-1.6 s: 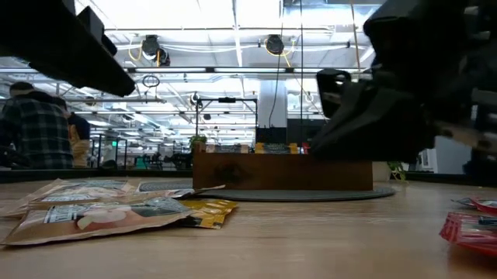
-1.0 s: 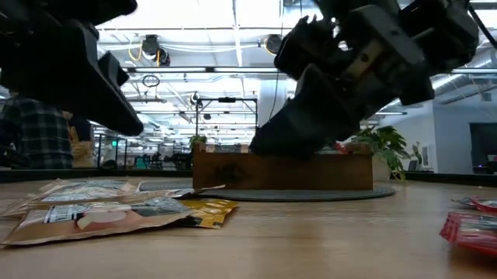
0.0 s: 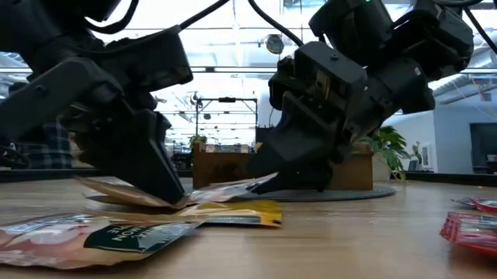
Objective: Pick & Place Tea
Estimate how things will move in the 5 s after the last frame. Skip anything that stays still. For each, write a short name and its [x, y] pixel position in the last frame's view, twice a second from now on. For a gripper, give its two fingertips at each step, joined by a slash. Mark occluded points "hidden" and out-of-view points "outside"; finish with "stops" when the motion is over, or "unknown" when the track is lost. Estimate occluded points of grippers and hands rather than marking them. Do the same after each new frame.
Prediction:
tan vanilla apple tea packet: [224, 191] [241, 151] [258, 111] [276, 71] [280, 87] [272, 94] [260, 99] [261, 100] [260, 93] [262, 85] [271, 69]
tan vanilla apple tea packet: [128, 193] [116, 193] [104, 194] [92, 195] stops
yellow tea packet: [227, 212] [239, 214] [251, 215] [262, 216] stops
robot's left gripper: [166, 218]/[163, 221] [174, 213]/[171, 216] [171, 127]/[167, 125] [224, 47]/[224, 41] [231, 74]/[233, 52] [257, 93]/[262, 82] [249, 100]/[253, 87] [256, 91]/[256, 89] [251, 87]/[251, 85] [249, 71]/[248, 70] [257, 65]/[257, 63]
robot's right gripper: [241, 180]/[246, 194] [250, 192]/[250, 195] [251, 123]/[251, 123] [297, 59]/[297, 59] [300, 77]/[300, 77] [293, 103]/[293, 103] [279, 87]/[279, 87] [278, 82]/[278, 82] [278, 71]/[277, 71] outside [378, 11]/[365, 21]

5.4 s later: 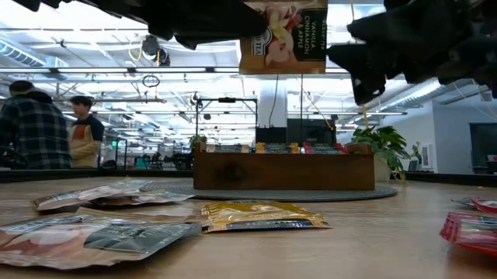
tan vanilla apple tea packet: [283, 37] [283, 42] [283, 49] [286, 74] [286, 99] [278, 104] [264, 106] [244, 120] [227, 133] [226, 140] [225, 148]
robot's left gripper: [270, 29]/[271, 28] [273, 37]/[274, 36] [274, 41]/[274, 40] [246, 75]/[246, 68] [200, 102]/[181, 84] [193, 106]/[183, 85] [171, 93]/[151, 65] [100, 79]/[36, 26] outside outside outside
robot's right gripper: [342, 34]/[325, 55] [319, 34]/[305, 53] [299, 59]/[298, 60] [303, 86]/[303, 86] [304, 97]/[304, 97] [290, 106]/[290, 106] [274, 75]/[274, 75] [246, 107]/[246, 107] [232, 123]/[232, 123] [238, 142]/[238, 142] [226, 142]/[226, 142]

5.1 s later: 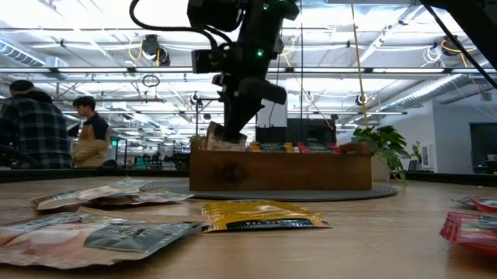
tan vanilla apple tea packet: [224, 150] [223, 150] [221, 151] [219, 152] [219, 152] [219, 152] [219, 153] [219, 158] [220, 162] stops
robot's left gripper: outside outside outside [85, 88]/[46, 54] [216, 104]/[219, 99] [232, 116]/[232, 116] [222, 139]/[223, 139] [216, 149]/[216, 149] [220, 148]/[220, 148] [226, 122]/[227, 122] [163, 158]/[163, 160]
robot's right gripper: [227, 140]/[227, 140] [224, 141]/[223, 141] [213, 133]/[209, 129] [262, 76]/[257, 79] [341, 85]/[340, 85] [355, 108]/[355, 108] [358, 112]/[358, 112] [357, 110]/[357, 110] [358, 112]/[358, 112] [360, 117]/[360, 117] [373, 139]/[373, 139]

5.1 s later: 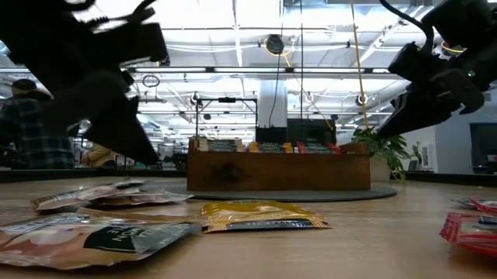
robot's left gripper: [161, 163]/[161, 164] [169, 172]/[170, 173] [186, 169]/[188, 170] [192, 168]/[194, 169] [172, 170]/[174, 171] [158, 166]/[158, 167] [189, 80]/[185, 77] [248, 55]/[246, 48] outside outside outside
robot's right gripper: [372, 136]/[372, 136] [377, 146]/[377, 146] [372, 149]/[372, 149] [360, 165]/[360, 165] [354, 158]/[354, 158] [361, 122]/[361, 122] [401, 104]/[401, 104] [408, 122]/[408, 122] [455, 119]/[455, 119] outside outside

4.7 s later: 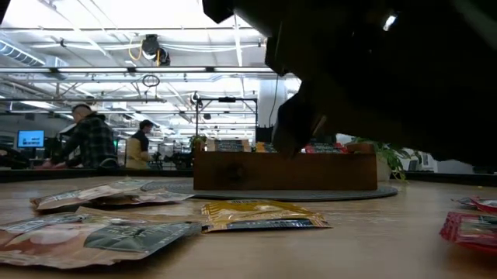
red strawberry tea packet: [480, 229] [477, 236] [472, 218] [467, 201] [464, 195] [464, 195] [463, 192] [462, 187] [457, 94] [485, 45] [478, 54]
red strawberry tea packet: [481, 240] [480, 250] [470, 236] [460, 221] [454, 216] stops
robot's left gripper: outside outside [466, 234]/[479, 235] [424, 220]/[433, 221] [405, 218]/[413, 219] [405, 218]/[414, 219] [405, 219]/[413, 219] [408, 213]/[416, 214] [429, 52]/[440, 46] outside [421, 44]/outside
robot's right gripper: outside outside outside outside outside outside/[489, 159] outside/[478, 188] [488, 190]/[488, 190] [489, 50]/[489, 50] outside outside

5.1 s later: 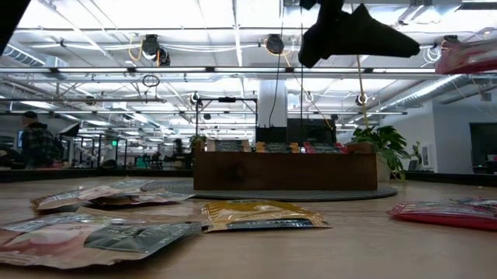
red strawberry tea packet: [475, 57] [460, 39] [452, 41] [394, 48] [335, 54] [342, 64] [349, 73] [356, 82] [356, 97] [356, 112] [322, 102]
robot's left gripper: [419, 49]/outside [394, 79]/[448, 24] [430, 40]/[436, 34] [418, 48]/[419, 47] [334, 26]/[335, 26] [339, 6]/[339, 6] [351, 20]/[351, 20] [354, 43]/[354, 43] [357, 46]/[359, 46] outside outside
robot's right gripper: outside outside [472, 35]/[472, 35] outside outside/[475, 46] [421, 17]/[397, 24] [387, 24]/[365, 40] [383, 46]/[360, 64] [369, 76]/[369, 76] [361, 105]/[361, 105] [326, 94]/[326, 94]

